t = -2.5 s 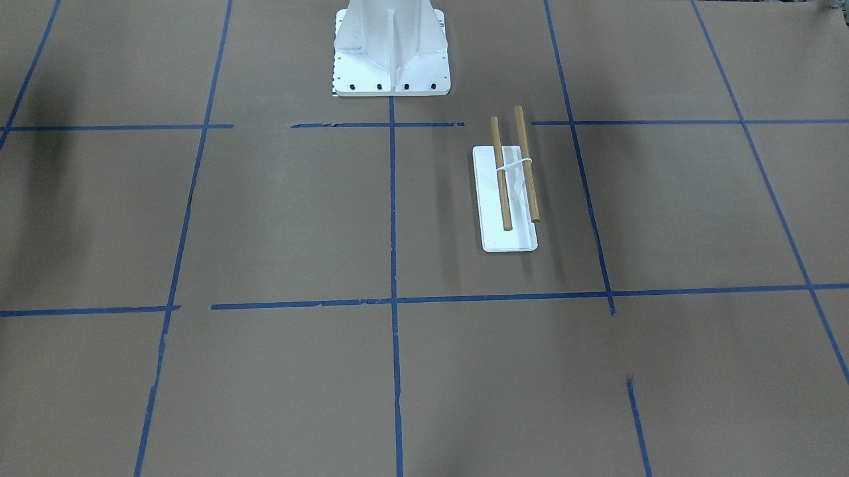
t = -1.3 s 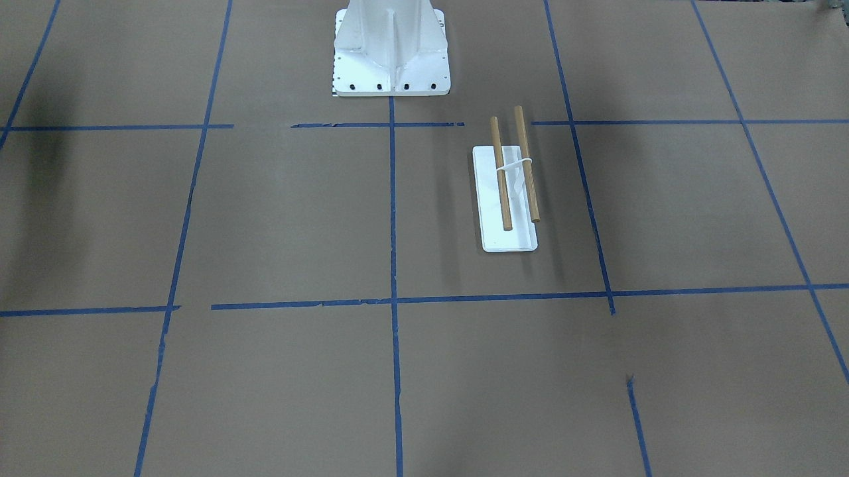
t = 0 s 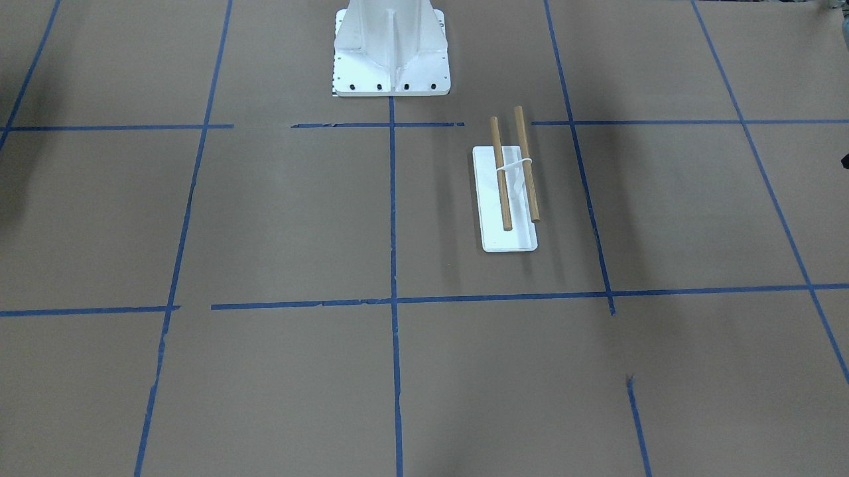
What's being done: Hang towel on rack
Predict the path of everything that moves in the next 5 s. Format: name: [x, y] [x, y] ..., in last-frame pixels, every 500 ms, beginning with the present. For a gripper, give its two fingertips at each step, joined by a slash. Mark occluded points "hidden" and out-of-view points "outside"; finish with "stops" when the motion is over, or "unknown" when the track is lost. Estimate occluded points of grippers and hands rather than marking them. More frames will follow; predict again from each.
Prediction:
purple towel: hidden hidden hidden hidden hidden hidden hidden [151, 208] [200, 199] [269, 187] [338, 175]
robot's left gripper: outside/[840, 165] outside/[829, 160] outside/[826, 157] outside/[822, 154] outside/[822, 154] outside/[818, 153] [775, 182]/[741, 162] [622, 202]/[588, 186] [486, 176]/[451, 171] [421, 145]/[388, 154] [387, 135]/[358, 154]
robot's right gripper: outside outside outside outside outside outside outside [27, 154]/[26, 155] [225, 125]/[224, 125] [328, 101]/[327, 102] [362, 92]/[361, 92]

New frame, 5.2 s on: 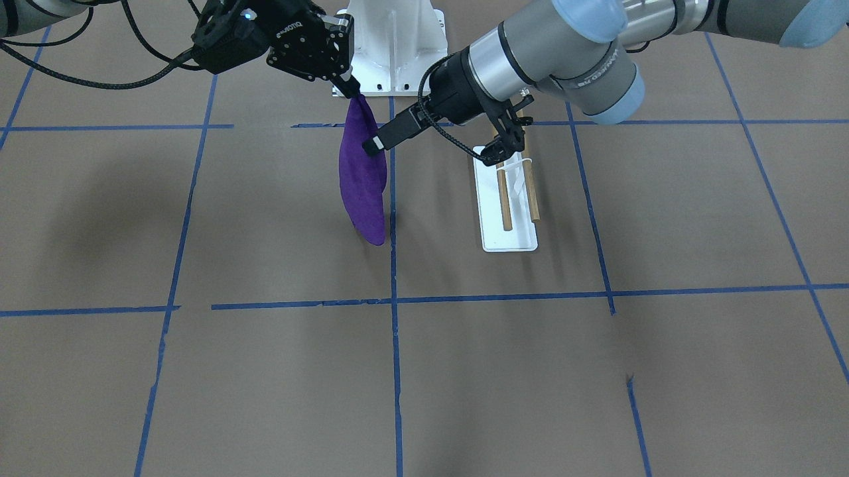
purple towel: [363, 171] [370, 173] [377, 174] [384, 176] [423, 163] [450, 165] [474, 172] [497, 178] [504, 180] stops
robot's left gripper: [379, 134]/[351, 153] [363, 139]/[349, 149] [358, 144]/[357, 144] [378, 138]/[377, 138] [461, 116]/[460, 115] [548, 136]/[547, 135] [575, 159]/[574, 158] [599, 175]/[588, 162] [652, 196]/[619, 169] [741, 223]/[697, 203] outside/[838, 199]
robot's right gripper: [368, 90]/[367, 90] [374, 85]/[373, 86] [374, 86]/[369, 87] [341, 61]/[304, 76] [273, 74]/[225, 90] [262, 88]/[214, 102] [256, 96]/[207, 108] [209, 136]/[160, 142] [101, 191]/[46, 193] outside outside

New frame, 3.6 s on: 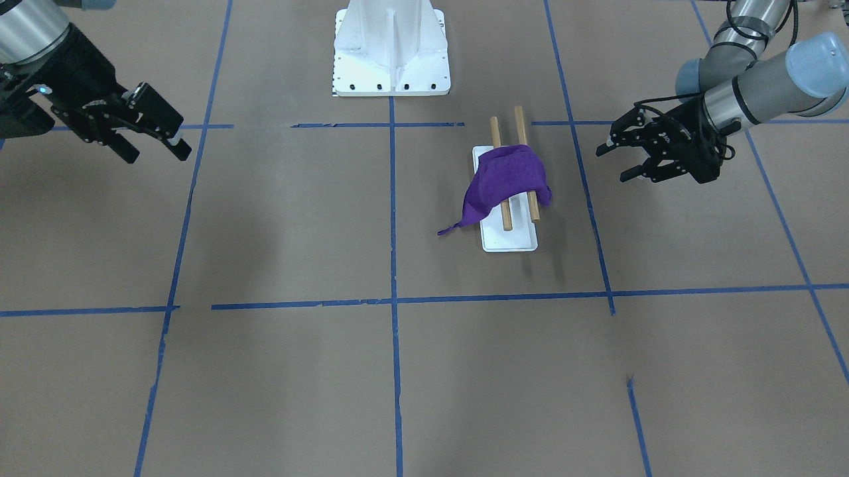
robot's left gripper: [612, 179]/[593, 158] [671, 207]/[635, 182] [782, 226]/[734, 206] outside outside outside outside outside outside outside outside
robot's right gripper: [184, 157]/[134, 160] [63, 200]/[5, 202] outside outside outside outside outside outside outside outside outside

